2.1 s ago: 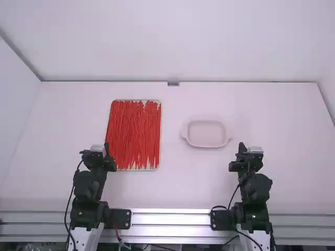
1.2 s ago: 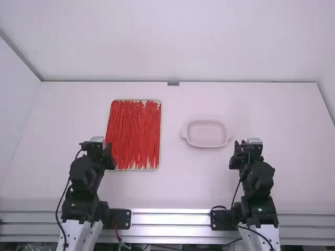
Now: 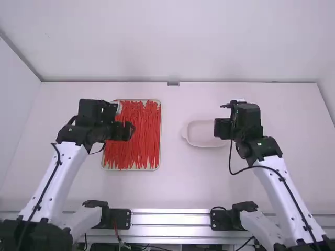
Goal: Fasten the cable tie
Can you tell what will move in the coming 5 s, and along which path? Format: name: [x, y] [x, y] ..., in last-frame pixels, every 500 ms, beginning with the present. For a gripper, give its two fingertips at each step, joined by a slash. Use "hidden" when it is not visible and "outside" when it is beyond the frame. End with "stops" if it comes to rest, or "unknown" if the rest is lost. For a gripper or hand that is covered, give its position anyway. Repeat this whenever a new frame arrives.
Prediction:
robot's left gripper: [117, 128]/[135, 129] [108, 130]/[130, 127] [107, 131]/[129, 127] [108, 123]/[130, 120] [112, 120]/[133, 118] [112, 106]/[133, 104] [117, 104]/[137, 103] [123, 107]/[140, 106] [125, 106]/[138, 105] [126, 107]/[136, 106] [127, 109]/[134, 108]

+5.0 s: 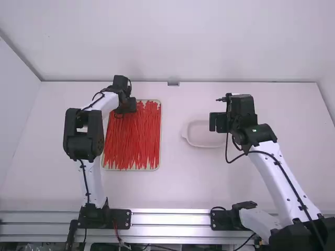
red cable tie: [135, 134] [135, 134] [135, 134] [135, 134] [135, 134] [135, 133] [135, 129] [135, 126] [134, 119] [126, 102] [114, 93]
robot's left gripper: [127, 109]/[134, 108] [127, 109]/[133, 108] [127, 111]/[133, 110] [127, 109]/[132, 108] [128, 108]/[131, 107] [129, 109]/[130, 109] [129, 107]/[130, 107] [129, 95]/[130, 95] [128, 82]/[129, 82] [118, 64]/[119, 64] [106, 55]/[106, 55]

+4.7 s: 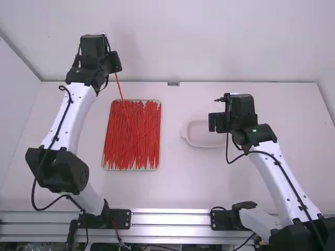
red cable tie: [121, 94] [110, 93] [111, 116] [127, 120] [140, 119] [153, 119] [163, 117] [169, 113] [179, 113] [193, 113] [190, 112]
robot's left gripper: [112, 58]/[112, 58] [98, 53]/[99, 53] [98, 80]/[98, 79] [121, 89]/[121, 89] [145, 92]/[145, 92] [151, 89]/[152, 89] [154, 87]/[154, 87] [154, 88]/[156, 88] [145, 89]/[164, 95] [141, 89]/[154, 103] [157, 88]/[157, 111]
robot's right gripper: [210, 118]/[234, 116] [209, 118]/[233, 116] [202, 119]/[223, 115] [180, 128]/[193, 113] [164, 134]/[175, 115] [157, 120]/[171, 105] [153, 118]/[167, 106] [162, 111]/[162, 111] [170, 110]/[170, 110] [186, 111]/[186, 111] [183, 117]/[183, 117]

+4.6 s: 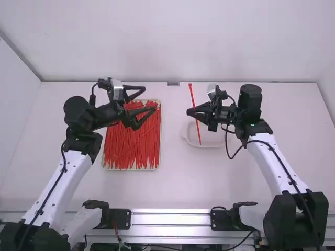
red cable tie: [195, 113] [189, 112] [183, 110] [177, 108] [177, 104] [175, 103] [173, 102] [172, 102] [172, 102] [169, 102] [164, 102]
robot's left gripper: [146, 89]/[155, 108] [158, 86]/[157, 109] [174, 91]/[171, 102] [174, 87]/[173, 93] [173, 85]/[173, 89] [173, 81]/[173, 84] [172, 81]/[172, 82] [172, 81]/[172, 81] [172, 78]/[172, 78] [168, 73]/[168, 73] [166, 73]/[166, 73]
robot's right gripper: [187, 112]/[187, 112] [181, 118]/[181, 118] [174, 114]/[174, 114] [168, 108]/[168, 108] [170, 102]/[170, 102] [167, 102]/[167, 102] [165, 101]/[165, 101] [164, 102]/[164, 102] [163, 108]/[165, 100] [167, 113]/[174, 93] [173, 112]/[181, 90]

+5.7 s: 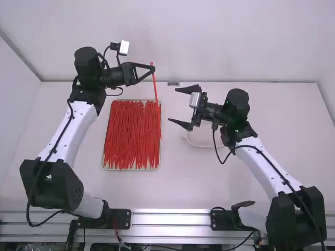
red cable tie: [157, 101] [159, 104] [165, 115] [167, 117] [169, 120] stops
robot's left gripper: [154, 68]/[154, 68] [157, 71]/[157, 71] [166, 82]/[166, 82] [165, 86]/[165, 86] [168, 89]/[168, 89] [170, 93]/[170, 93] [171, 93]/[171, 93] [171, 93]/[171, 93] [171, 95]/[171, 95] [171, 95]/[171, 95] [172, 98]/[172, 98]
robot's right gripper: [169, 118]/[176, 91] [177, 126]/[178, 97] [175, 139]/[174, 120] [174, 144]/[173, 131] [173, 143]/[172, 133] [173, 141]/[173, 135] [171, 141]/[171, 140] [170, 140]/[170, 140] [170, 141]/[170, 141] [170, 140]/[170, 140] [166, 136]/[166, 136]

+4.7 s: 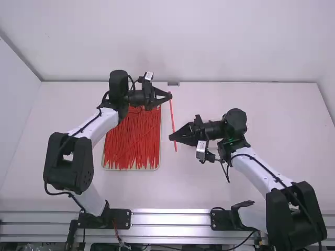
red cable tie: [173, 122] [170, 120] [172, 121] [173, 114] [174, 107] [172, 107] [168, 109] [165, 112] stops
robot's left gripper: [172, 96]/[172, 96] [172, 98]/[172, 98] [172, 97]/[172, 97] [172, 97]/[172, 97] [173, 84]/[173, 84] [173, 94]/[173, 94] [170, 97]/[170, 97] [169, 98]/[169, 98] [168, 98]/[168, 98] stops
robot's right gripper: [170, 138]/[170, 138] [165, 133]/[165, 133] [166, 135]/[166, 135] [171, 127]/[171, 127] [174, 113]/[174, 113] [166, 115]/[166, 115] [163, 116]/[163, 116] [160, 116]/[160, 116] stops

